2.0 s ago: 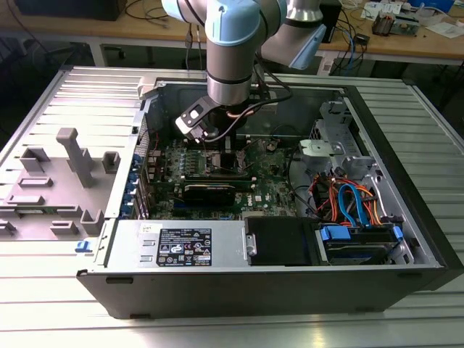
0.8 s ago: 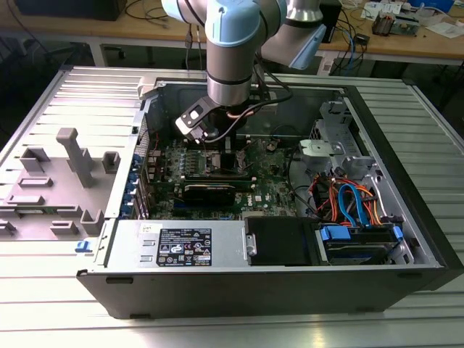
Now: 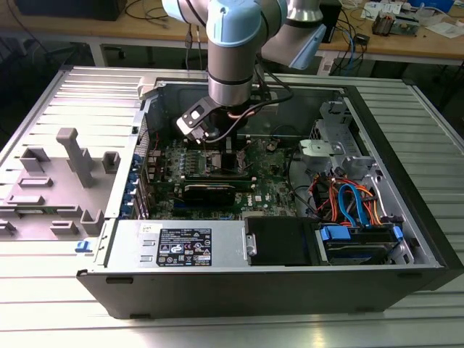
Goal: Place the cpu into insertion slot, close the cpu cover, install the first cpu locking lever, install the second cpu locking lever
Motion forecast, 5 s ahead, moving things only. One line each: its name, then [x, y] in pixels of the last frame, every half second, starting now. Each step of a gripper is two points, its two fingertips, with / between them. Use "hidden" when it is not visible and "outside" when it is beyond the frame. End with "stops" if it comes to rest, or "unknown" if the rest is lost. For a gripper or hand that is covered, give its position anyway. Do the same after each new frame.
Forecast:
gripper: [227, 172]/[226, 155] [227, 171]/[226, 156] [227, 171]/[226, 156] [228, 171]/[227, 156] [228, 171]/[227, 156] [228, 172]/[227, 155] [228, 171]/[227, 154] [228, 170]/[227, 152] [228, 167]/[227, 150] [228, 163]/[227, 152] [228, 156]/[228, 156]

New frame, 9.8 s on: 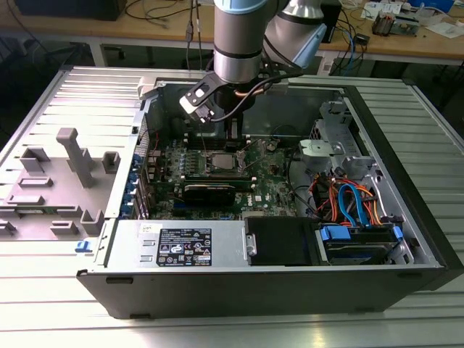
gripper: [231, 151]/[231, 150] [232, 150]/[232, 150] [233, 148]/[233, 148] [234, 143]/[234, 143] [239, 143]/[239, 143] [242, 144]/[242, 143] [243, 144]/[243, 143] [243, 144]/[243, 143] [244, 144]/[244, 144] [246, 143]/[246, 143] [250, 143]/[250, 143]

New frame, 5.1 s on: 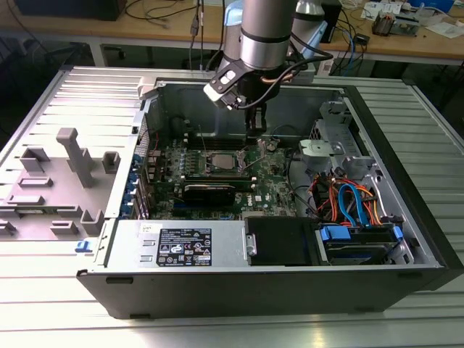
gripper: [250, 143]/[250, 143] [257, 143]/[257, 143] [266, 143]/[266, 143] [274, 143]/[274, 143] [274, 146]/[274, 145] [272, 149]/[272, 149] [269, 149]/[269, 149] [267, 149]/[267, 148] stops

